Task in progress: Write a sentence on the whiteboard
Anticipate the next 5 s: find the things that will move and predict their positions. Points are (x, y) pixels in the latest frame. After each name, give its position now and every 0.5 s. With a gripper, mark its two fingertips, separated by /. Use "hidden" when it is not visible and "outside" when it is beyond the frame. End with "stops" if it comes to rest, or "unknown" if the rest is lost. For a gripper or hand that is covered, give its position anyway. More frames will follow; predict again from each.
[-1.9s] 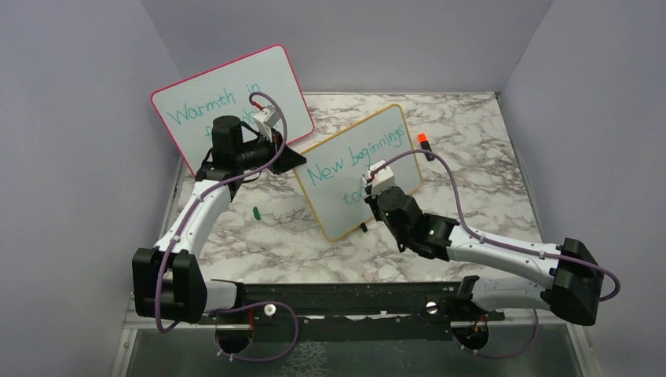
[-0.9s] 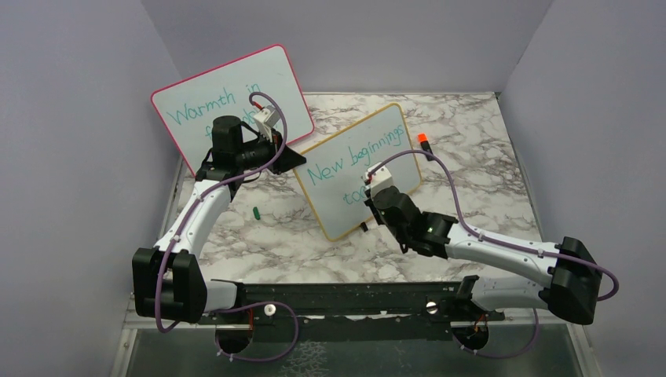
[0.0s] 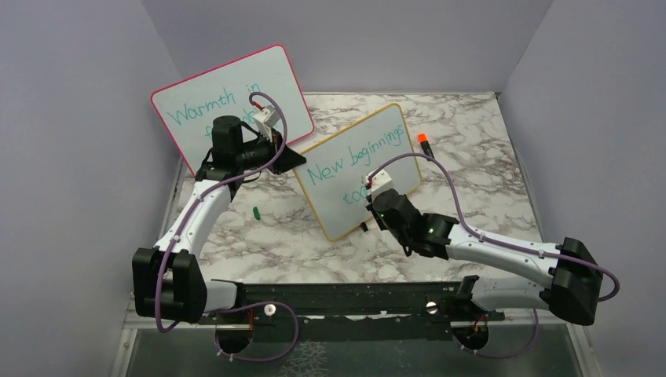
robot's right gripper: (376, 205)/(379, 204) (380, 206)/(383, 205) (383, 194)/(386, 192) (380, 196)/(383, 194) (379, 194)/(382, 193) (376, 196)/(379, 194) (379, 203)/(382, 202) (383, 203)/(386, 201) (381, 197)/(384, 195) (380, 195)/(383, 193) (383, 200)/(386, 199)

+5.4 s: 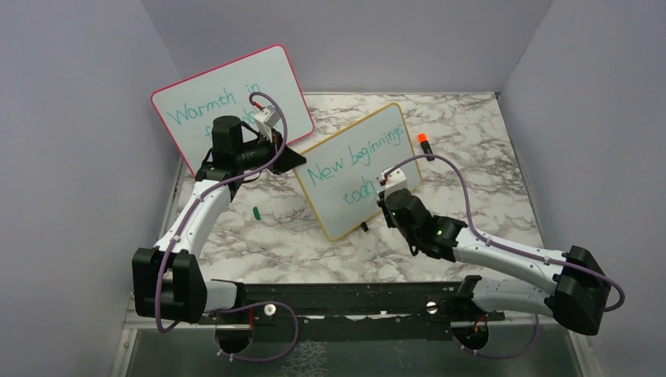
white marker pen: (382, 198) (384, 195) (383, 192) (384, 191) (386, 193) (388, 189) (388, 184) (387, 186) (387, 193) (389, 203) (397, 193)
robot's right gripper: (385, 202)/(389, 201) (387, 197)/(390, 196) (385, 194)/(389, 193) (385, 192)/(388, 191) (388, 198)/(391, 197) (392, 192)/(395, 191) (390, 184)/(393, 183) (388, 191)/(392, 190) (386, 203)/(389, 202) (389, 205)/(392, 203) (397, 194)/(400, 193)

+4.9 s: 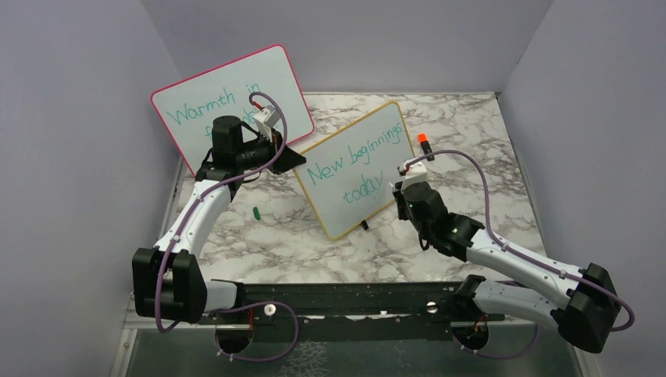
white marker pen: (398, 194) (395, 191) (395, 191) (414, 185) (425, 185) (432, 185) (431, 186) (430, 187) (428, 188) (420, 190) (405, 191)
robot's left gripper: (303, 156)/(304, 157) (303, 156)/(304, 157) (303, 157)/(304, 157) (302, 156)/(304, 157) (276, 138)/(294, 145) (234, 167)/(265, 160) (234, 201)/(260, 191) (248, 210)/(258, 207) (252, 213)/(257, 211) (254, 211)/(256, 211) (253, 181)/(254, 181)
robot's right gripper: (397, 195)/(400, 194) (395, 191)/(399, 190) (395, 191)/(398, 190) (413, 185)/(416, 184) (425, 185)/(428, 185) (431, 185)/(434, 184) (431, 185)/(434, 185) (429, 187)/(432, 187) (428, 187)/(432, 187) (420, 190)/(423, 189) (404, 191)/(407, 190)

